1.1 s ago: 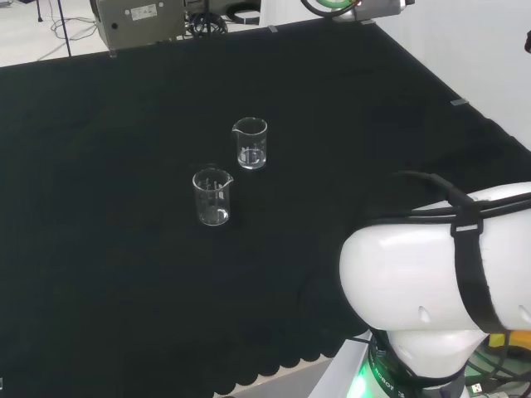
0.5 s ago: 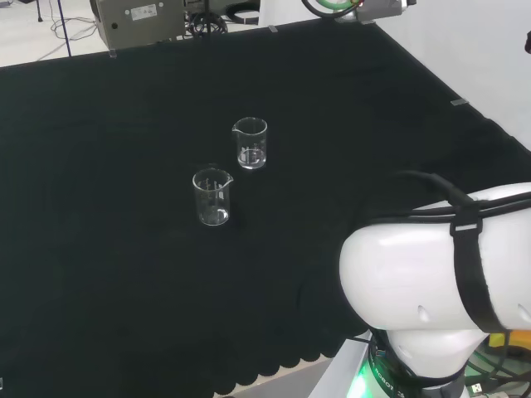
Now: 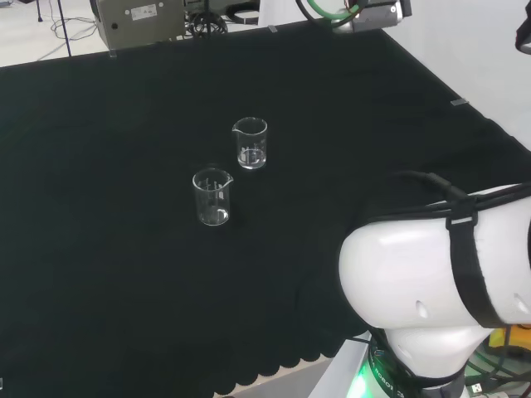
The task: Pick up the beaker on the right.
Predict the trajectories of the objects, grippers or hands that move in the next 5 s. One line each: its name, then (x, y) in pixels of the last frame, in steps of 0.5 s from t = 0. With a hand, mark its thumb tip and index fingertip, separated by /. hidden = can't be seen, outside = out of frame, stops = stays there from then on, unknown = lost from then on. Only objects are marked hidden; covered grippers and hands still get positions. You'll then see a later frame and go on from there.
five-fingered robot hand: outside outside (261, 46)/(271, 17) (258, 76)/(267, 41) (258, 95)/(263, 63) (259, 111)/(261, 80) (263, 119)/(262, 87) (260, 130)/(259, 96) (257, 140)/(255, 104) (255, 149)/(250, 110) (251, 151)/(247, 113)

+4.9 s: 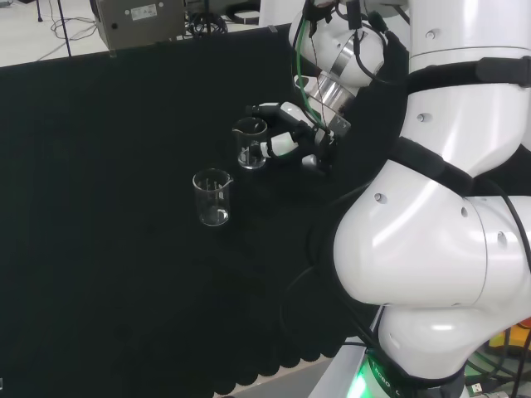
glass beaker with liquid: (251, 143) (251, 143) (251, 143) (251, 143) (252, 141) (252, 139) (246, 141) (241, 142) (247, 142) (236, 140) (228, 122)
five-fingered robot hand: (251, 150)/(247, 111) (249, 151)/(246, 116) (248, 150)/(245, 116) (248, 150)/(246, 115) (249, 148)/(246, 114) (249, 146)/(246, 114) (243, 145)/(238, 115) (236, 150)/(232, 119) (243, 147)/(240, 119) (232, 147)/(228, 118) (224, 131)/(220, 98)

